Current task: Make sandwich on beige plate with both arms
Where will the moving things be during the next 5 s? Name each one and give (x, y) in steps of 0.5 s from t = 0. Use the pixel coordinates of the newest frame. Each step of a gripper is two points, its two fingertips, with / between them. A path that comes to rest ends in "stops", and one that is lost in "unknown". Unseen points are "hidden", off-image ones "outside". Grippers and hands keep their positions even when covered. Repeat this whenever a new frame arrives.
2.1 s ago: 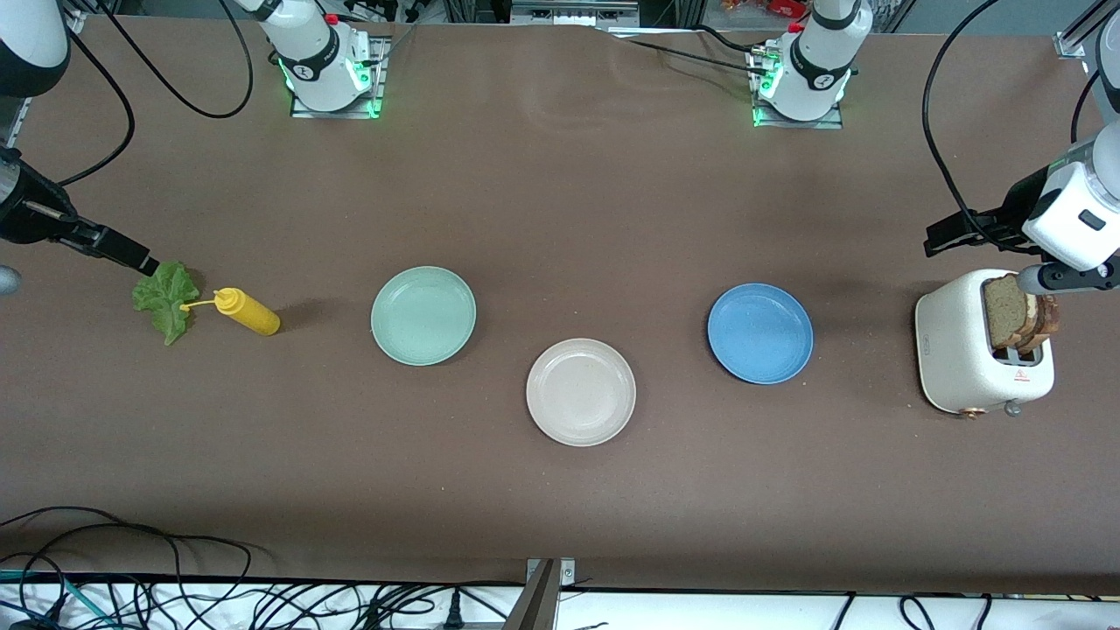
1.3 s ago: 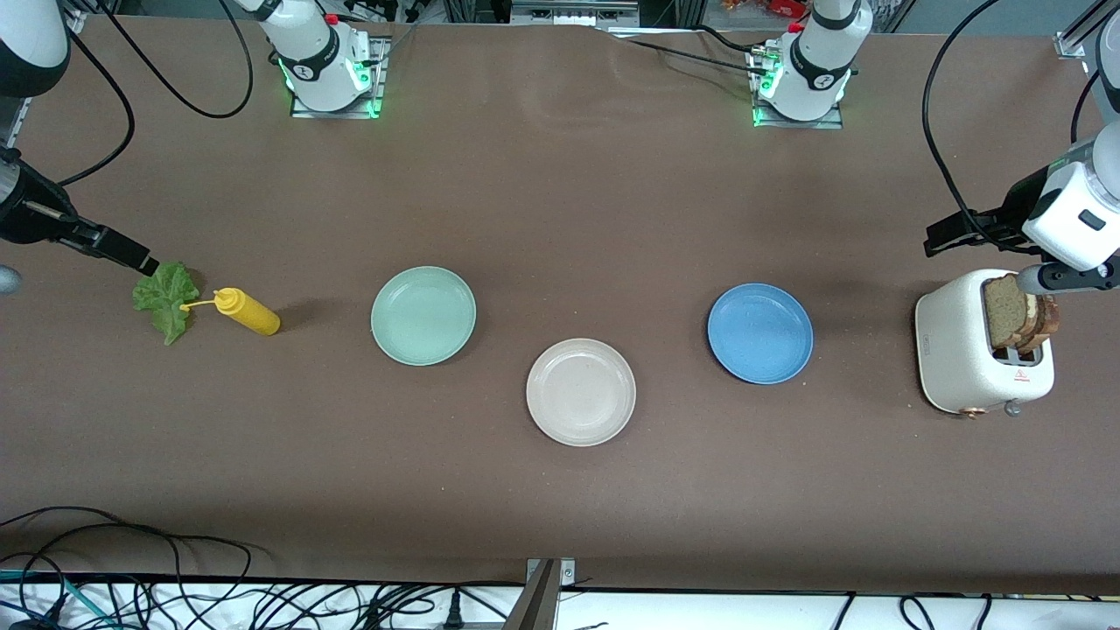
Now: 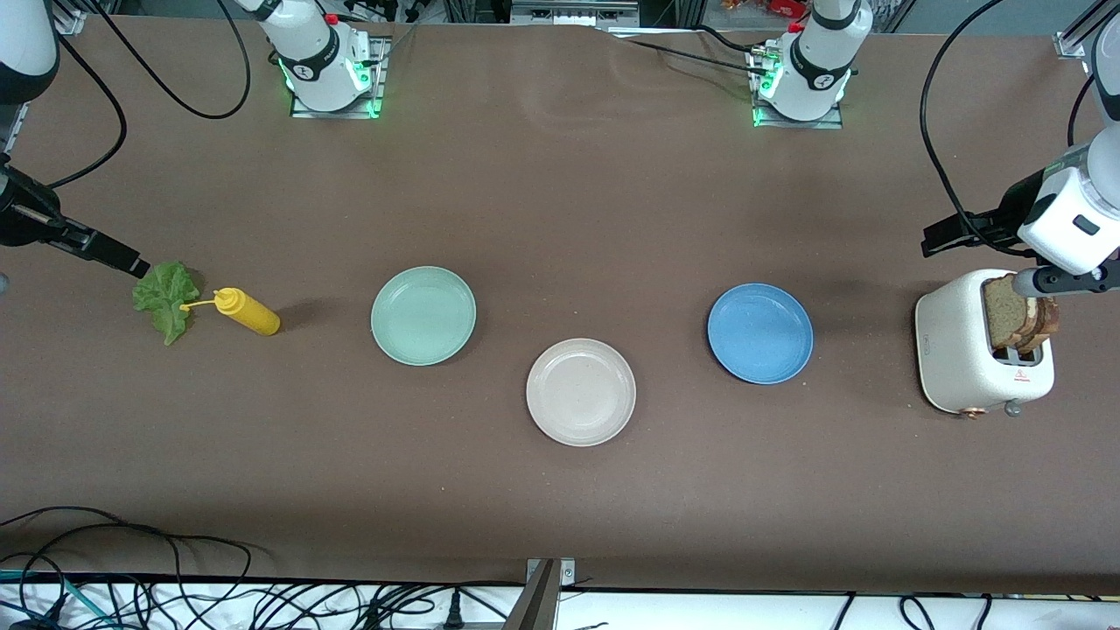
bread slice: (1010, 313) (1010, 313) (1010, 313) (1010, 313) (1010, 313) (1010, 313) (1010, 313) (1014, 312) (1018, 308) (970, 298) (798, 282)
robot's left gripper: (926, 249)/(991, 243) (936, 261)/(998, 252) (973, 271)/(1036, 264) (992, 297)/(1051, 295) (980, 314)/(1038, 313) (966, 320)/(1021, 320) (971, 320)/(1005, 321) (1000, 319)/(1009, 320) (1042, 310)/(1049, 311) (987, 298)/(994, 300) (805, 283)/(811, 284)

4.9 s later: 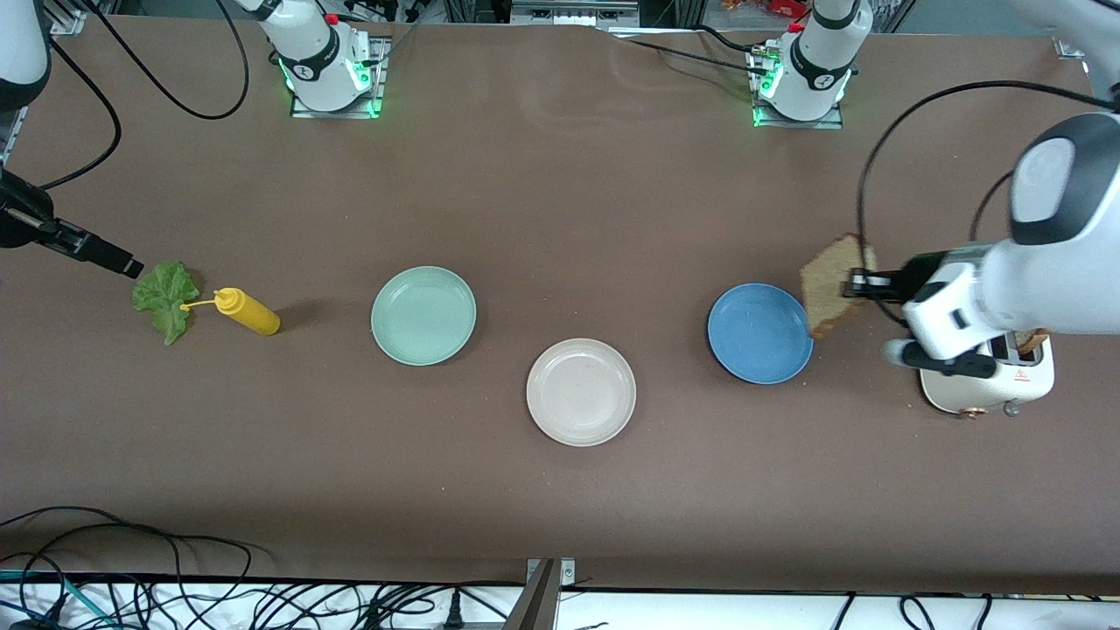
bread slice: (837, 285) (685, 300) (593, 340) (570, 358) (574, 367) (578, 376) stops
green lettuce leaf: (166, 299) (166, 299) (166, 299) (166, 299) (166, 299) (166, 299) (156, 293) (137, 280) (118, 268) (189, 286) (320, 326)
robot's left gripper: (845, 288)/(851, 289) (690, 301)/(694, 301) (592, 347)/(596, 348) (575, 363)/(579, 364) (576, 367)/(587, 369) (595, 382)/(625, 387) (651, 383)/(685, 391) (727, 372)/(768, 384) (807, 354)/(854, 366) (875, 336)/(930, 347) (942, 313)/(1003, 322)
robot's right gripper: (82, 249)/(135, 271) (75, 250)/(122, 277) (89, 267)/(131, 295) (103, 285)/(143, 308) (123, 299)/(162, 319) (138, 295)/(176, 312) (158, 295)/(178, 304) (160, 294)/(165, 296) (122, 265)/(127, 267) (158, 278)/(162, 282) (298, 326)/(300, 332)

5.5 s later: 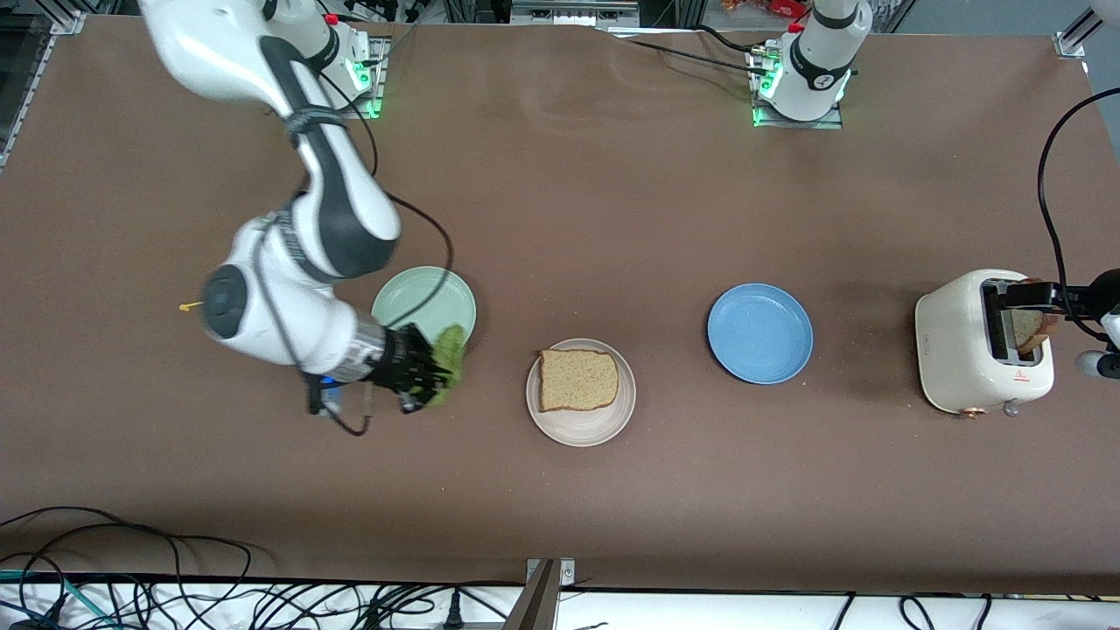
green lettuce leaf: (443, 364) (520, 380) (542, 388) (552, 393) (562, 398) stops
robot's left gripper: (1001, 301)/(1063, 312) (1021, 296)/(1088, 307) (1039, 292)/(1107, 302) stops
robot's right gripper: (445, 377)/(445, 383) (533, 397)/(533, 403) (558, 392)/(558, 398) (569, 394)/(569, 402) (569, 378)/(566, 418) (565, 373)/(563, 421) (446, 342)/(452, 399) (282, 302)/(313, 350) (135, 283)/(194, 303) (76, 295)/(132, 283) (97, 323)/(128, 286)

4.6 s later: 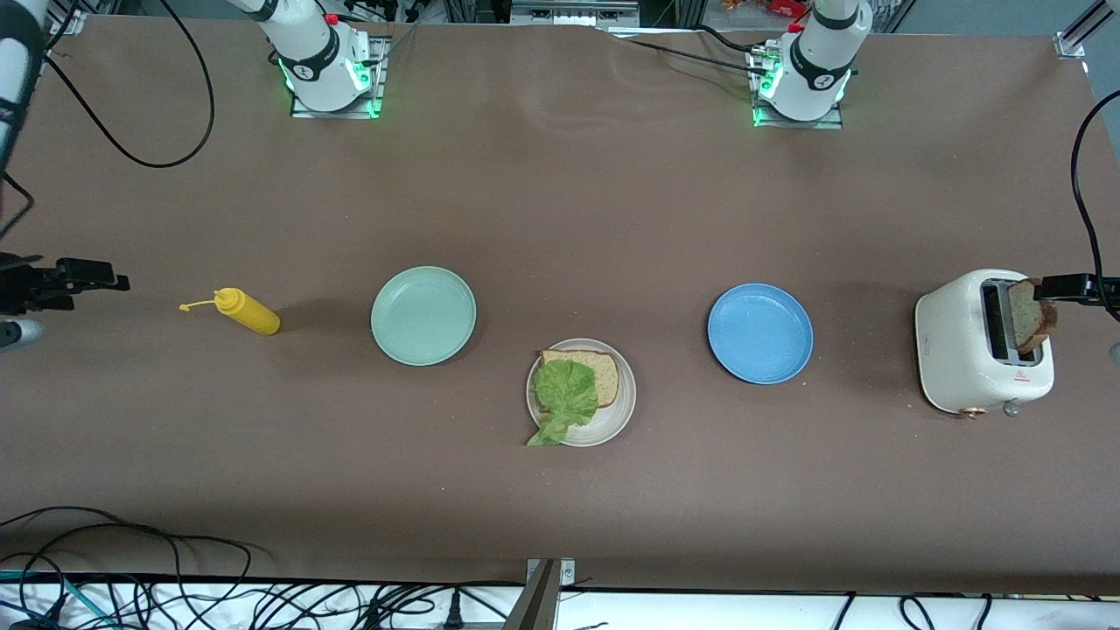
yellow mustard bottle: (247, 311) (247, 311) (247, 311) (253, 312) (260, 313) (260, 312) (256, 311) (253, 310) (252, 308) (252, 307) (255, 339)
robot's right gripper: (74, 301)/(126, 283) (108, 326)/(137, 287) (163, 340)/(185, 296) (200, 347)/(220, 304) (229, 355)/(249, 312) (235, 354)/(255, 311) (239, 351)/(257, 308) (233, 346)/(251, 303) (244, 334)/(261, 292) (261, 339)/(277, 298) (277, 347)/(285, 330)

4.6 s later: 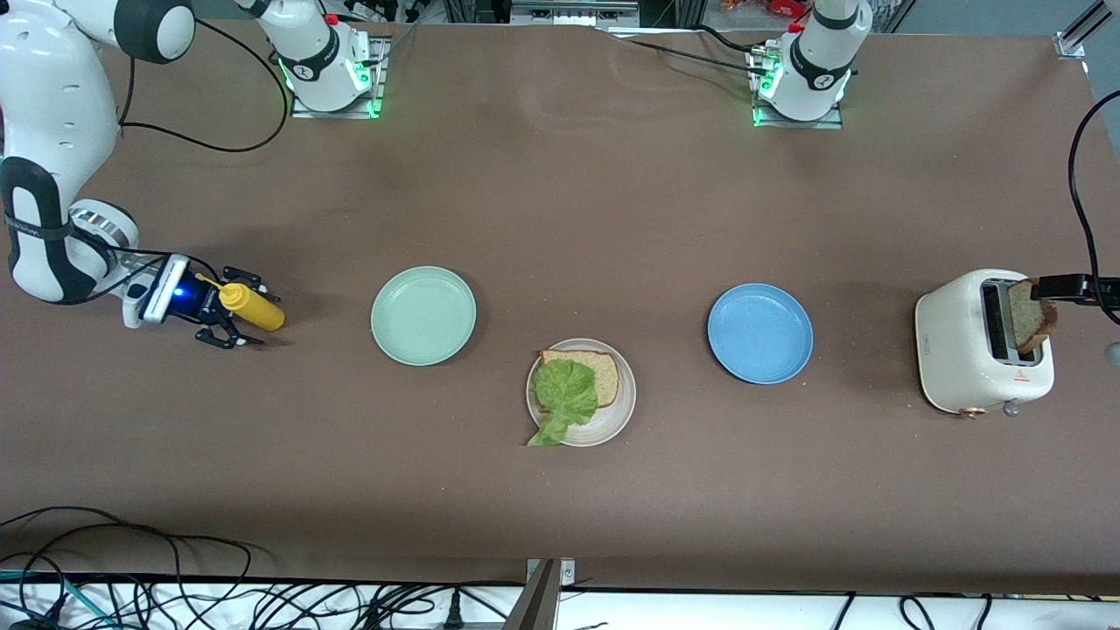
yellow mustard bottle: (252, 306) (256, 346) (268, 385) (327, 404) (418, 399) (474, 380) (484, 373) (483, 371) (412, 367) (321, 361) (233, 354)
robot's left gripper: (1035, 292)/(1101, 302) (1034, 292)/(1101, 302) (1034, 292)/(1100, 302) (1033, 292)/(1100, 302) (1033, 292)/(1099, 302) (1033, 292)/(1099, 302) (1032, 292)/(1098, 302) (1032, 292)/(1098, 302) (1032, 292)/(1098, 302) (1037, 291)/(1103, 300) (1059, 291)/outside
robot's right gripper: (263, 340)/(279, 301) (281, 353)/(288, 338) (294, 406)/(295, 405) (344, 418)/(345, 417) (414, 405)/(415, 404) (454, 384)/(455, 383) (480, 376)/(480, 375) (472, 380)/(472, 379) (428, 381)/(429, 380) (299, 383)/(300, 381) (263, 362)/(263, 361)

